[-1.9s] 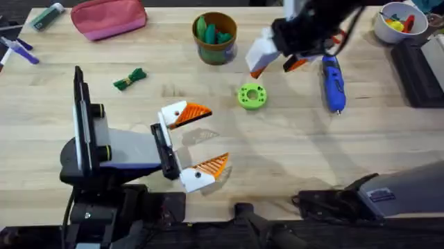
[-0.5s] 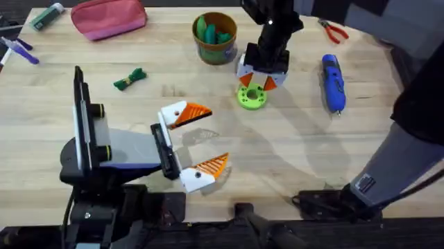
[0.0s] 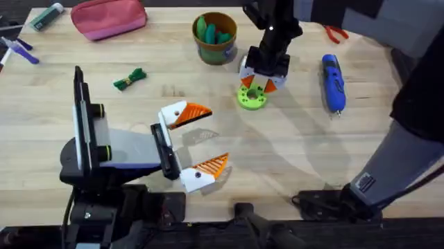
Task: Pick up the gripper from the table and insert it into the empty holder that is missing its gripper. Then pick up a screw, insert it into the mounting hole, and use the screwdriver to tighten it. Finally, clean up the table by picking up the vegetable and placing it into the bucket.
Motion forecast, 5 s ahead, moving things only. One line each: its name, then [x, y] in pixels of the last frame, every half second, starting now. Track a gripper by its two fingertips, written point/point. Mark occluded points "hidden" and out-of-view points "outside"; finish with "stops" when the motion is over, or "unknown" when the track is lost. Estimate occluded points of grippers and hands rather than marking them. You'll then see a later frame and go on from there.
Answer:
small black screw: [259, 89] [259, 89] [259, 89] [259, 89] [259, 89] [259, 89] [260, 86] [260, 77] [259, 63] [262, 56] hidden
right gripper: [248, 89]/[264, 92] [250, 87]/[265, 91] [251, 87]/[264, 91] [251, 88]/[262, 91] [255, 88]/[261, 91] [257, 89]/[261, 90] [258, 86]/[262, 87] [259, 76]/[263, 77] [258, 62]/[262, 62] [258, 62]/[261, 63] [247, 80]/[250, 81]

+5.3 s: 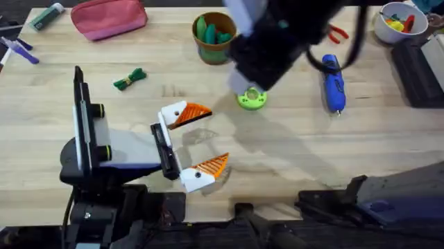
right gripper: [234, 90]/[238, 91] [216, 96]/[219, 97] [197, 102]/[201, 103] [185, 107]/[188, 108] [181, 110]/[185, 111] [178, 113]/[182, 114] stops

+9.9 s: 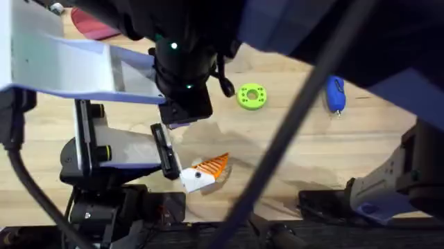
right gripper: [176, 113]/[179, 114] [176, 113]/[179, 114] [176, 113]/[179, 114] [175, 113]/[179, 114] [174, 113]/[180, 115] [174, 113]/[180, 115] [172, 113]/[181, 118] [169, 113]/[182, 123] [198, 108]/[219, 119] [273, 95]/[311, 104] [349, 82]/[402, 89]

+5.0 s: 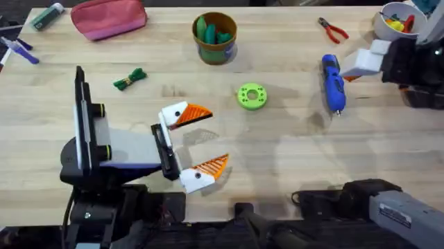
small black screw: [178, 113] [180, 121] [182, 129] [184, 134] stops
left gripper: [212, 114]/[228, 154] [215, 121]/[225, 146] [218, 127]/[222, 138] [220, 131]/[221, 133] stops
right gripper: [349, 82]/[402, 89] [349, 82]/[402, 90] [349, 83]/[402, 91] [349, 83]/[402, 91] [348, 80]/[399, 87] [331, 73]/[376, 75] [321, 74]/[360, 73] [314, 76]/[349, 75] [314, 78]/[348, 77] [315, 80]/[348, 80] [318, 80]/[346, 80]

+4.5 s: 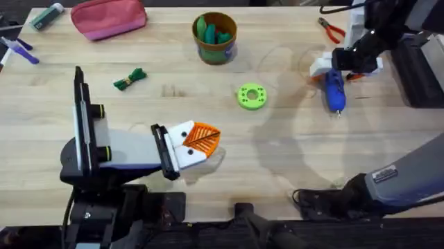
blue electric screwdriver: [334, 84] [334, 83] [334, 83] [334, 81] [335, 72] [323, 30] [296, 10] [273, 4] [239, 14] [197, 35] [168, 50]
right gripper: [315, 80]/[348, 80] [318, 80]/[346, 80] [322, 79]/[345, 80] [325, 77]/[344, 78] [325, 67]/[344, 68] [312, 15]/[333, 15] outside outside outside outside [152, 46]/[170, 8]

